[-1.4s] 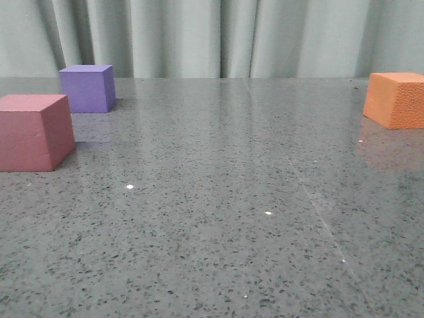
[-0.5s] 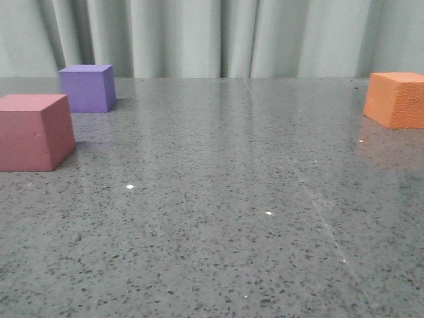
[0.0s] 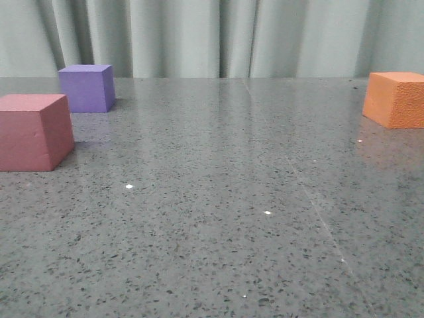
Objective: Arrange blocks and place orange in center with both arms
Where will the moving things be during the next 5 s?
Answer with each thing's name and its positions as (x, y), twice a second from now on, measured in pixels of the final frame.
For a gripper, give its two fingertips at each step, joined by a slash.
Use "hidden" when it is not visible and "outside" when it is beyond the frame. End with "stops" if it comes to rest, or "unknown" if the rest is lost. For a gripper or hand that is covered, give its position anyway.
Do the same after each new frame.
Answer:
orange foam block: (399, 100) (399, 100) (399, 100) (399, 100) (399, 100) (399, 100) (398, 98) (362, 69) (274, 49) (226, 83) (204, 101)
robot's right gripper: outside outside outside outside (403, 16)/outside (385, 61)/outside (383, 88)/(418, 89) (365, 55)/(400, 59) (255, 22)/(291, 29) (197, 80)/(233, 83) (187, 84)/(230, 88)

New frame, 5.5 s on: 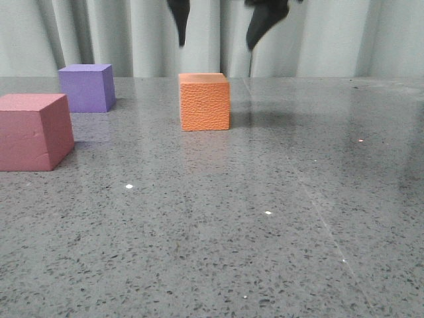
robot's right gripper: (194, 38)/(244, 42) outside outside outside outside outside outside outside stops

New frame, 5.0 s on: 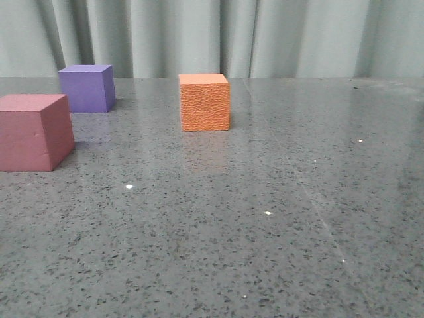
orange foam block: (204, 101) (204, 101) (204, 101) (204, 101) (204, 101) (204, 101) (203, 101) (200, 101) (194, 71) (141, 65) (76, 72)
robot's left gripper: outside outside outside outside outside (184, 47)/(236, 41) (177, 61)/(227, 57) (181, 87)/(227, 86) (190, 73)/(218, 71) outside (54, 51)/(84, 49)

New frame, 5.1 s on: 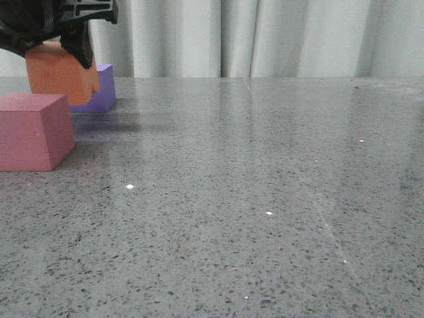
orange foam block: (62, 73) (64, 96) (70, 102) stops
robot's left gripper: (55, 58)/(86, 56) (55, 82)/(84, 81) (60, 89)/(106, 85) (38, 46)/(96, 39) outside outside outside outside outside outside outside

